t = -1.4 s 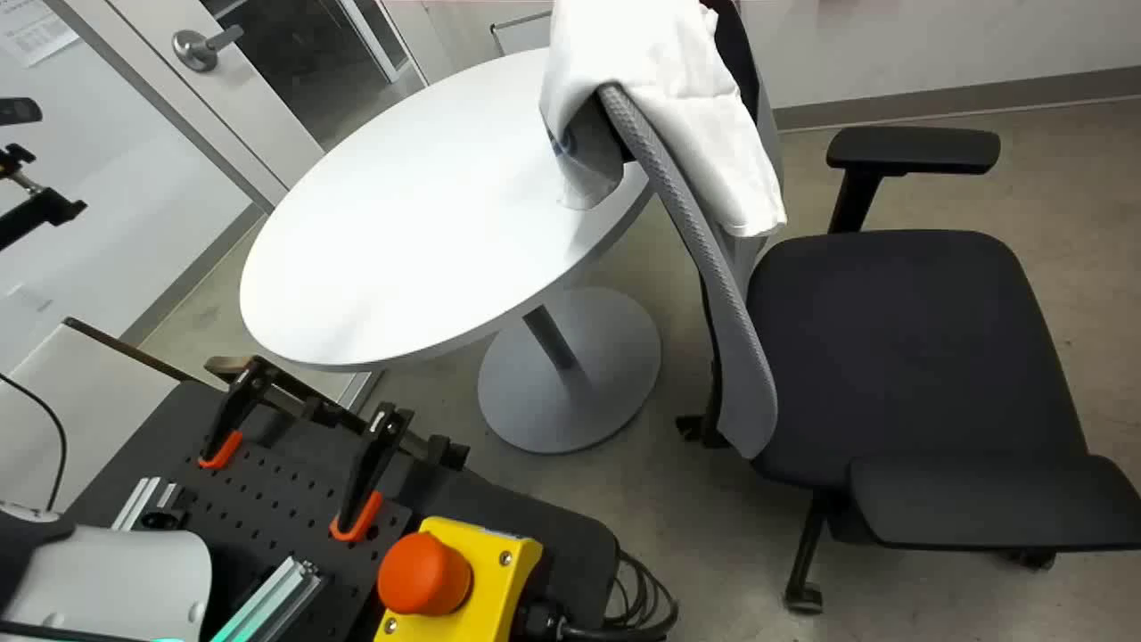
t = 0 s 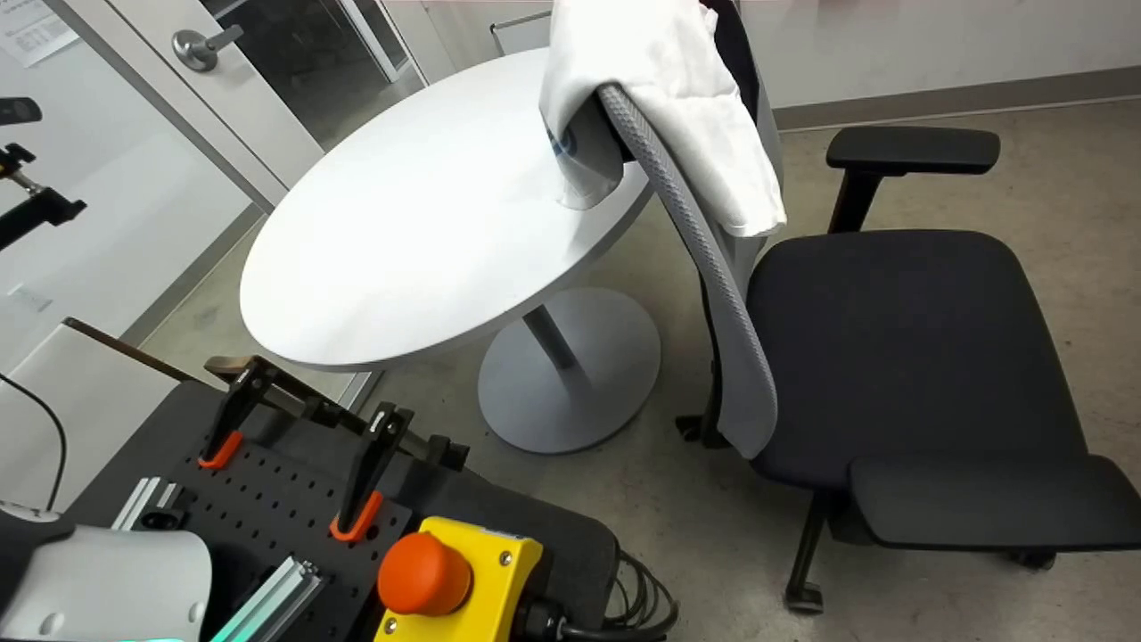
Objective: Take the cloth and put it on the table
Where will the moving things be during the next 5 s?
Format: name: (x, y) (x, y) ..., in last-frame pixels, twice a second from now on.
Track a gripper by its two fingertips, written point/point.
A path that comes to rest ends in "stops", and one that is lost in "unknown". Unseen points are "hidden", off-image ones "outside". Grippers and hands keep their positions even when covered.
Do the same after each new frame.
white cloth with blue stripes: (651, 93) (651, 93) (651, 93) (651, 93) (651, 93) (651, 93) (652, 93) (643, 91) (608, 63) (527, 32) (407, 20)
black robot gripper: outside outside outside (517, 31)/(558, 26) (533, 55)/(567, 49) (546, 66)/(569, 61) (556, 70)/(567, 65) (524, 53)/(532, 48) outside outside outside

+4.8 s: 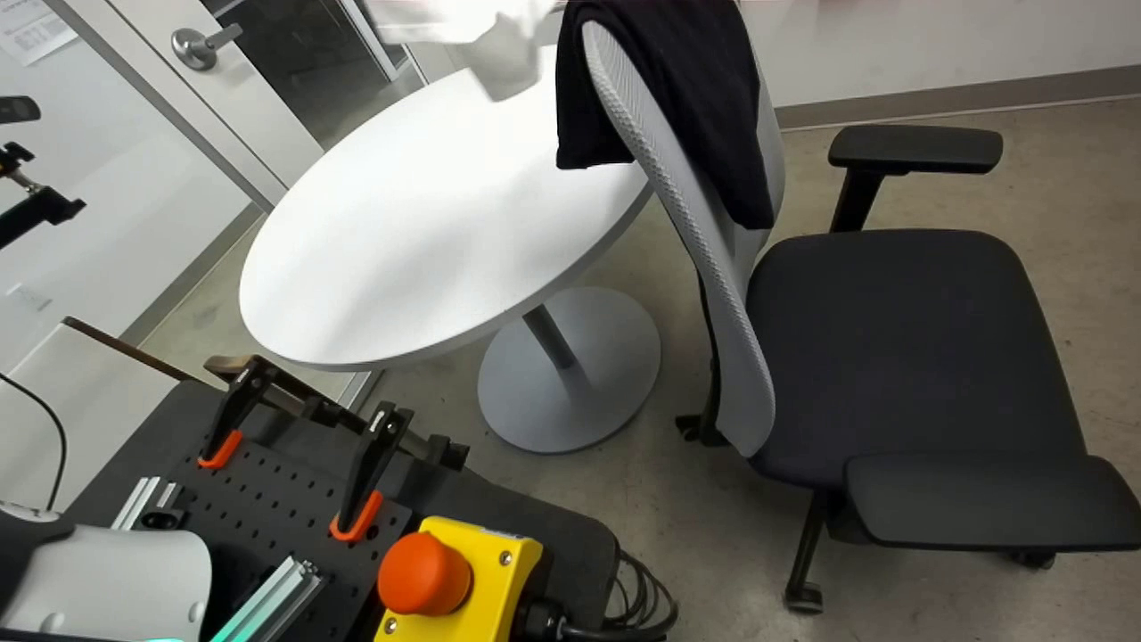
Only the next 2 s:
white cloth with blue stripes: (469, 14) (315, 29) (286, 61) (344, 155) (407, 248)

